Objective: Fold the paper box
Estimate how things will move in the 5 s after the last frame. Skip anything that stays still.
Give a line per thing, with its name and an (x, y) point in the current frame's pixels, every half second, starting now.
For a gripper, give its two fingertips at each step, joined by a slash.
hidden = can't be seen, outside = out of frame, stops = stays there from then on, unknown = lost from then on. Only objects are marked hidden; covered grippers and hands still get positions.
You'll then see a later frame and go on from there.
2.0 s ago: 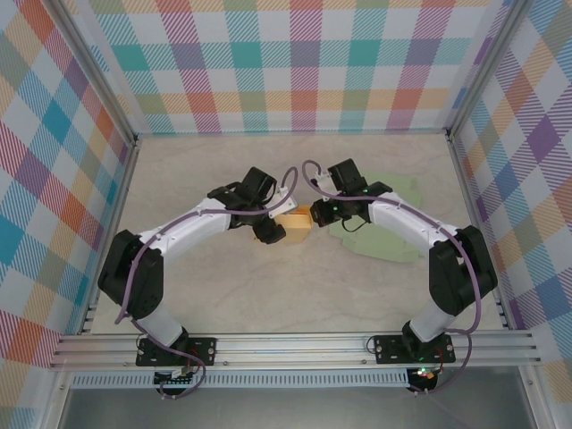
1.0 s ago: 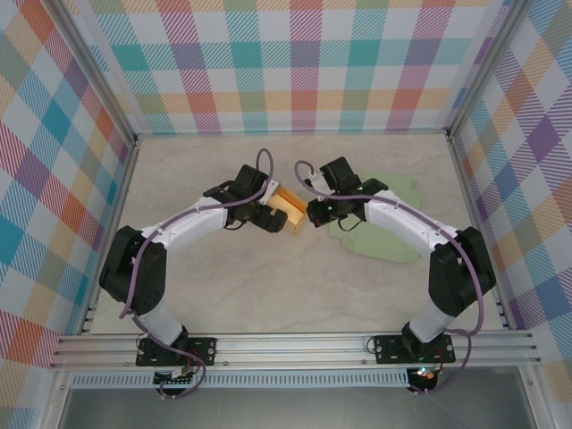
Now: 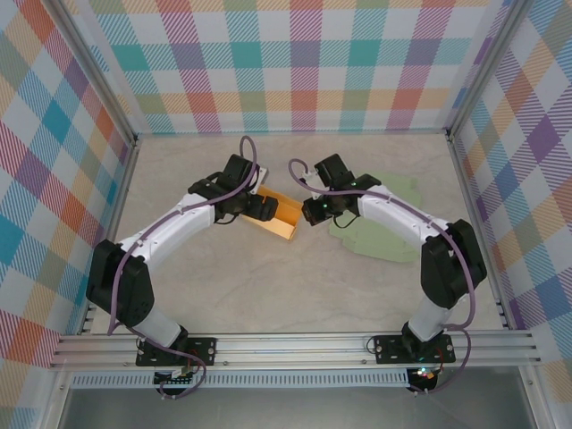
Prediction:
robot's left gripper: (243, 197)/(269, 206) (227, 200)/(251, 205) (232, 216)/(252, 221) (242, 213)/(256, 215) (258, 205)/(264, 205) (270, 196)/(272, 196) (278, 193)/(281, 193) (270, 185)/(276, 185) (266, 209)/(266, 209) (280, 209)/(280, 209) (298, 216)/(298, 216)
robot's right gripper: (305, 215)/(306, 214) (302, 212)/(303, 212) (299, 213)/(300, 213) (288, 214)/(288, 213) (286, 214)/(286, 214) (287, 213)/(288, 213) (292, 209)/(293, 209) (293, 211)/(294, 211) (295, 214)/(295, 214) (297, 207)/(298, 207) (302, 203)/(302, 203)

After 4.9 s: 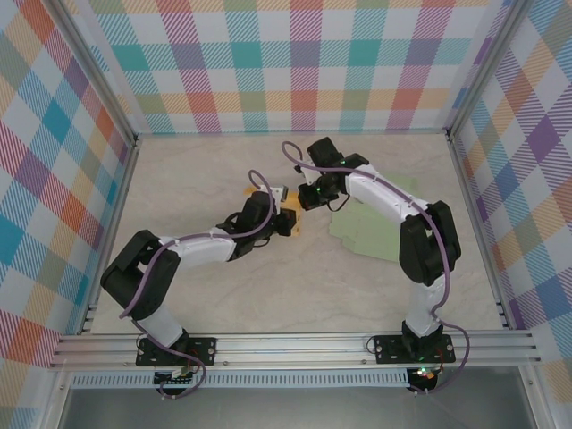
robot's left gripper: (294, 214)/(294, 214) (302, 212)/(302, 212) (300, 214)/(300, 214) (290, 208)/(295, 209) (225, 181)/(242, 187) (234, 188)/(249, 198) (244, 193)/(255, 202) (246, 196)/(251, 199) (245, 196)/(250, 199) (240, 195)/(249, 197) (236, 196)/(245, 198)
robot's right gripper: (302, 204)/(303, 204) (296, 201)/(297, 201) (297, 202)/(298, 201) (295, 199)/(297, 199) (294, 198)/(295, 197) (293, 198)/(294, 197) (292, 198)/(294, 197) (289, 198)/(291, 198) stops

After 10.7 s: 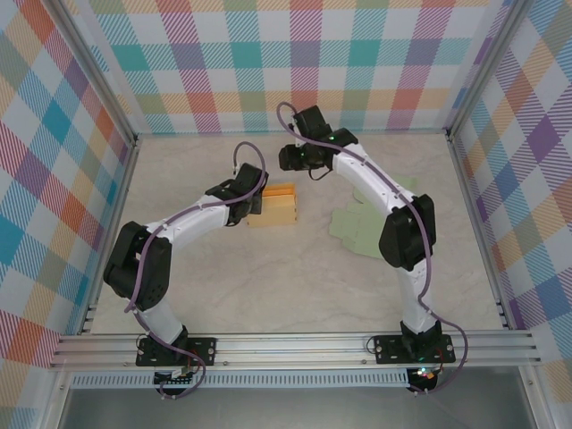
orange paper box: (272, 206) (272, 211) (272, 217) (273, 221) (273, 223) (273, 223) (275, 217) stops
robot's right gripper: (284, 163)/(298, 162) (288, 190)/(301, 189) (286, 194)/(298, 194) (291, 210)/(304, 211) (291, 191)/(303, 190) (295, 213)/(304, 213) (291, 221)/(299, 221) (292, 212)/(301, 211) (294, 198)/(303, 196) (296, 199)/(302, 198) (297, 198)/(297, 198)

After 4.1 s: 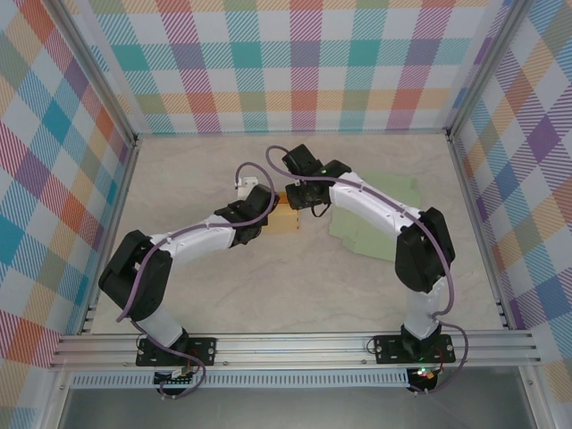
robot's left gripper: (247, 207)/(247, 207) (247, 207)/(248, 207) (248, 207)/(248, 207) (248, 206)/(248, 206) (248, 206)/(248, 206) (249, 205)/(249, 205) (244, 208)/(251, 208) (244, 214)/(257, 212) (254, 216)/(266, 214) (255, 216)/(261, 214) (255, 212)/(258, 212)

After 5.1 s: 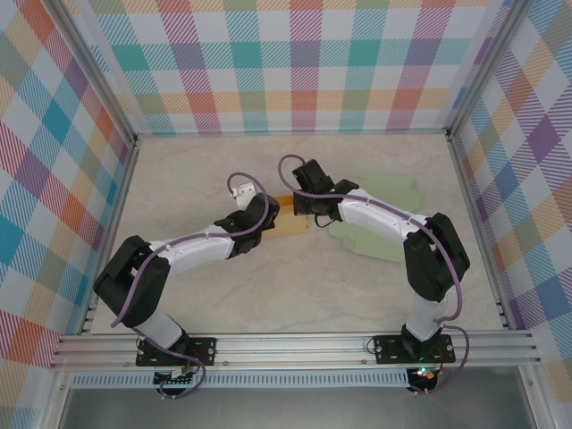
robot's left gripper: (255, 212)/(257, 211) (255, 212)/(256, 212) (243, 221)/(261, 217) (236, 220)/(264, 213) (238, 210)/(260, 199) (252, 205)/(263, 199) (253, 204)/(261, 199) (256, 207)/(263, 203) (257, 208)/(263, 204) (258, 208)/(261, 206) (241, 218)/(267, 211)
robot's right gripper: (303, 202)/(304, 202) (304, 205)/(305, 205) (305, 205)/(305, 205) (304, 205)/(305, 205) (305, 205)/(305, 205) (304, 205)/(305, 205) (303, 210)/(316, 209) (289, 218)/(311, 214) (299, 211)/(316, 212) (301, 211)/(311, 212) (300, 211)/(310, 212)

